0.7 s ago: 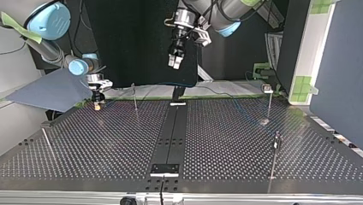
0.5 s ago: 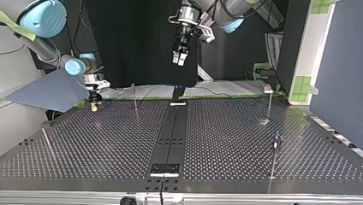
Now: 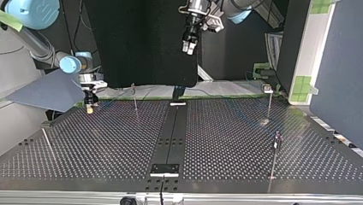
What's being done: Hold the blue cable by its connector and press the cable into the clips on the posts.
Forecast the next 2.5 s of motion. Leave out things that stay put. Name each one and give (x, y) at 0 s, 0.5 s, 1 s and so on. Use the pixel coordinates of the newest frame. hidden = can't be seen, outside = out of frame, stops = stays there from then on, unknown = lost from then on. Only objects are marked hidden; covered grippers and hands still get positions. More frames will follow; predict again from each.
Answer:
robot's left gripper: (187, 52) (196, 40) stops

